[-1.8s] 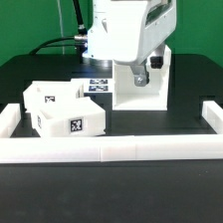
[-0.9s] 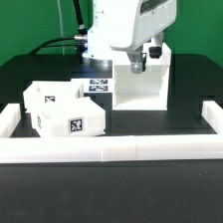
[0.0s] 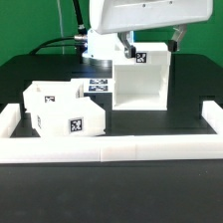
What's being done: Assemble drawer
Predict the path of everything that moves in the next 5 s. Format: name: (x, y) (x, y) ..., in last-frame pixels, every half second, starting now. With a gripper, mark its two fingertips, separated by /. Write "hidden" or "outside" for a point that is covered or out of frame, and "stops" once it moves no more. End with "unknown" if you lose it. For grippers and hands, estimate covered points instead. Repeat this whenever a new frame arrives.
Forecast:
white drawer housing: (141, 76) (141, 76) (141, 76) (141, 76) (140, 76) (137, 76) (137, 76) (144, 83) (151, 92) (156, 100) (159, 99)
gripper: (132, 59)/(165, 53) (143, 44)/(179, 43) (143, 40)/(178, 40) (148, 50)/(180, 49) (152, 56)/(175, 56) (162, 56)/(164, 56) (162, 56)/(164, 56) (168, 61)/(170, 61) (181, 70)/(183, 69) (190, 77)/(192, 77) (193, 76)/(195, 75)

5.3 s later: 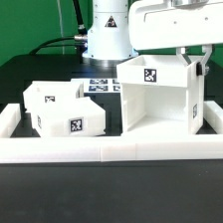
white drawer housing: (162, 97) (170, 95) (182, 95) (190, 96) (194, 100) stops
gripper: (195, 75)/(198, 75) (198, 78)/(200, 78) (201, 78)/(203, 78) (205, 81)/(206, 82) (210, 87)/(211, 87) (210, 87)/(216, 89) (204, 78)/outside (183, 51)/(215, 48) (162, 50)/(200, 45) (155, 53)/(195, 48) (128, 54)/(170, 50)

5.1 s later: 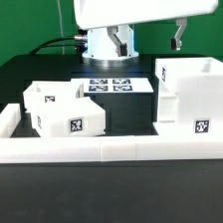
white drawer with knob: (68, 118) (68, 118) (68, 118) (68, 118) (68, 118) (68, 118) (68, 118) (68, 118) (70, 117) (82, 112) (92, 112)
gripper: (127, 55)/(169, 50) (120, 59)/(161, 54) (100, 67)/(138, 61) (93, 71)/(131, 65) (81, 88)/(116, 82) (74, 116)/(107, 109) (76, 121)/(105, 114) (89, 118)/(93, 117) (90, 118)/(92, 117) (103, 109)/(105, 109) (104, 109)/(106, 109)

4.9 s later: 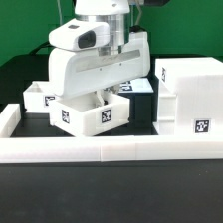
white drawer with knob: (90, 111) (102, 114) (113, 116) (124, 119) (132, 121) (136, 122) (142, 122) (145, 122) (146, 122) (146, 122) (151, 123)
gripper: (104, 109)/(106, 109) (109, 110)/(110, 110) (107, 111)/(107, 110) (113, 113)/(113, 113) (119, 117)/(119, 116) (123, 118)/(123, 117) (129, 118)/(129, 117) (129, 118)/(129, 117) (131, 117)/(131, 117) (131, 118)/(131, 117) (135, 117)/(135, 116)

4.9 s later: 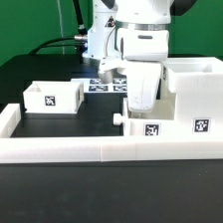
white drawer with knob: (151, 122) (151, 123) (151, 125) (151, 125) (151, 125) (151, 125) (151, 125) (151, 125) (151, 125) (151, 125) (157, 125)
gripper: (134, 117)/(134, 116) (136, 118)/(136, 117) (136, 119)/(135, 117) (141, 115)/(140, 103) (119, 106)/(119, 95) (100, 109)/(101, 97) (82, 124)/(83, 111) (101, 133)/(101, 118) (111, 134)/(110, 119) (108, 136)/(107, 120) (123, 136)/(122, 120)

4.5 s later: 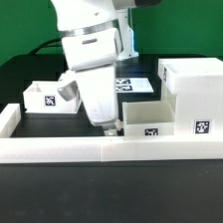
white drawer with knob: (151, 125) (157, 125) (163, 124) (178, 124) (187, 123) stops
gripper: (108, 136)/(107, 120) (123, 136)/(122, 120) (131, 135)/(127, 119) (145, 135)/(137, 120) (161, 133)/(151, 118) (129, 131)/(125, 117) (89, 111)/(94, 100) (71, 97)/(80, 87) (66, 96)/(83, 87) (54, 86)/(83, 78) (54, 86)/(89, 79)

